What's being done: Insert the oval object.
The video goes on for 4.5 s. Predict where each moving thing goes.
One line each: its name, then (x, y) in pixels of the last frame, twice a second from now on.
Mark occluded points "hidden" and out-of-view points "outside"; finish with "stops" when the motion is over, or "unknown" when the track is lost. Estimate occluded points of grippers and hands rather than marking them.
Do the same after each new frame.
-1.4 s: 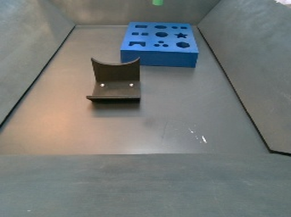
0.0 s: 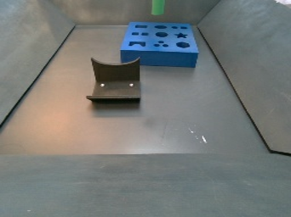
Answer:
green oval peg: (158, 7) (159, 8) (161, 10) (162, 11) (160, 13) (161, 14) (162, 14) (161, 16) stops

